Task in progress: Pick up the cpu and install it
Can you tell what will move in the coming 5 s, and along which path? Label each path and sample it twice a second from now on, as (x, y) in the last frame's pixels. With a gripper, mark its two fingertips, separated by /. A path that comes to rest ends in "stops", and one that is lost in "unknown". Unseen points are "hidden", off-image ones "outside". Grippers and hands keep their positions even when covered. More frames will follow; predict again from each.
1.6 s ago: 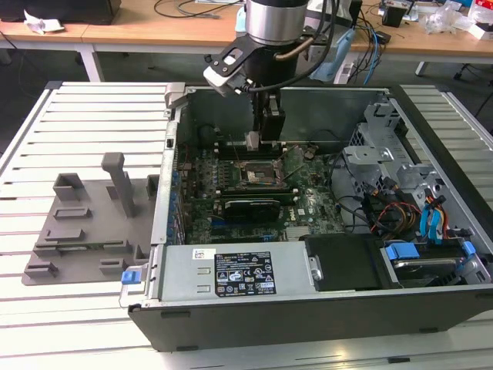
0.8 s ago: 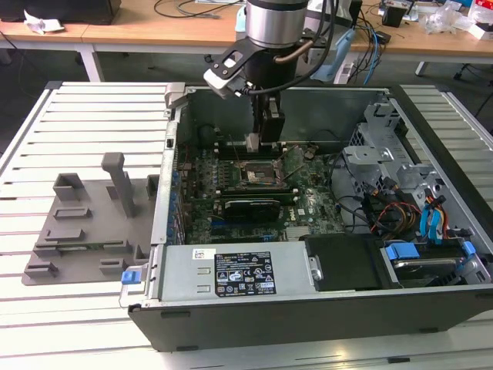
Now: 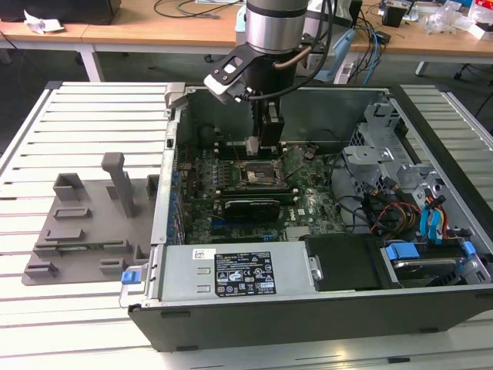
square silver CPU chip: (260, 146) (260, 148) (260, 150) (259, 152) (259, 154) (259, 156) (258, 158) (258, 161) (258, 162) stops
gripper: (263, 158)/(259, 142) (263, 160)/(258, 144) (262, 163)/(258, 146) (262, 164)/(258, 148) (262, 166)/(258, 149) (262, 168)/(258, 151) (261, 170)/(257, 153) (261, 172)/(257, 155) (261, 174)/(257, 157) stops

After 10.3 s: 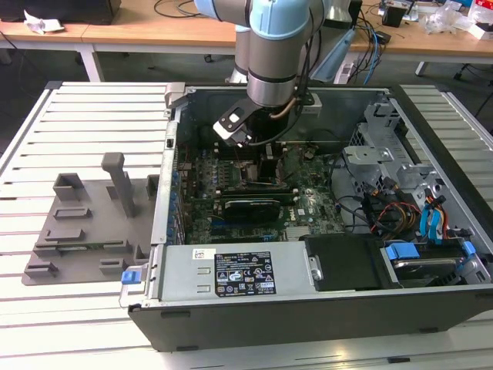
gripper: (262, 184)/(258, 166) (262, 183)/(259, 166) (263, 178)/(259, 162) (262, 164)/(262, 164) (262, 159)/(262, 159) (263, 155)/(263, 155) (264, 150)/(263, 150) (264, 143)/(264, 143) (265, 137)/(265, 136) (266, 133)/(266, 133) (266, 130)/(266, 130)

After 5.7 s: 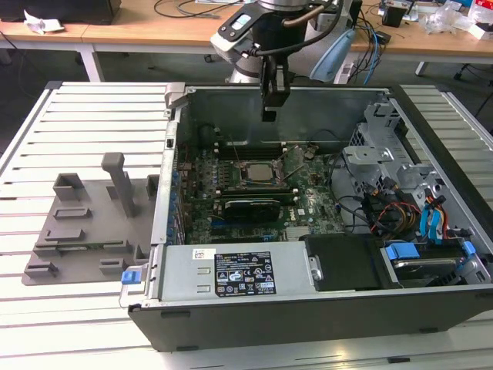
gripper: (267, 123)/(267, 123) (268, 119)/(268, 119) (268, 115)/(268, 114) (268, 115)/(268, 114) (268, 115)/(268, 114) (271, 115)/(271, 115) (276, 117)/(276, 116) (282, 118)/(282, 118) (291, 119)/(291, 118) (298, 119)/(298, 119) (299, 120)/(299, 120)

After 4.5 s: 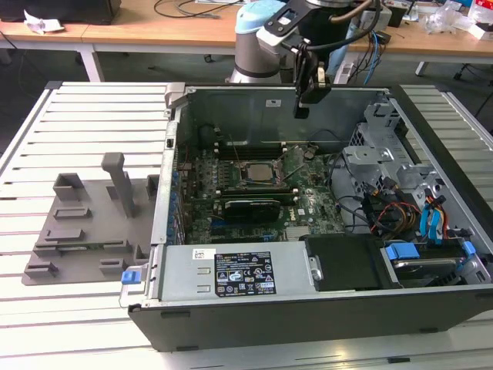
gripper: (298, 119)/(298, 119) (299, 120)/(299, 120) (301, 121)/(301, 121) (303, 123)/(303, 123) (304, 125)/(304, 125) (308, 136)/(308, 136) (310, 140)/(310, 140) (311, 147)/(311, 147) (309, 156)/(308, 156) (306, 157)/(306, 157) (304, 157)/(304, 157)

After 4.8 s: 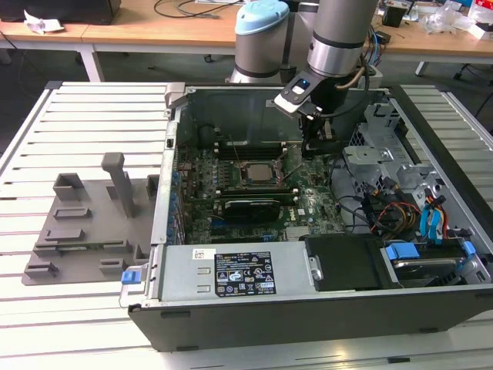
hinged metal CPU socket load plate: (291, 163) (288, 163) (285, 162) (283, 161) (280, 160) (273, 162) (260, 172) stops
gripper: (305, 157)/(305, 157) (301, 157)/(301, 157) (295, 157)/(295, 157) (292, 157)/(292, 157) (290, 157)/(289, 157) (286, 158)/(286, 157) (282, 158)/(282, 158) (279, 158)/(279, 158) (275, 158)/(275, 158) (272, 159)/(272, 158) (269, 159)/(269, 159)

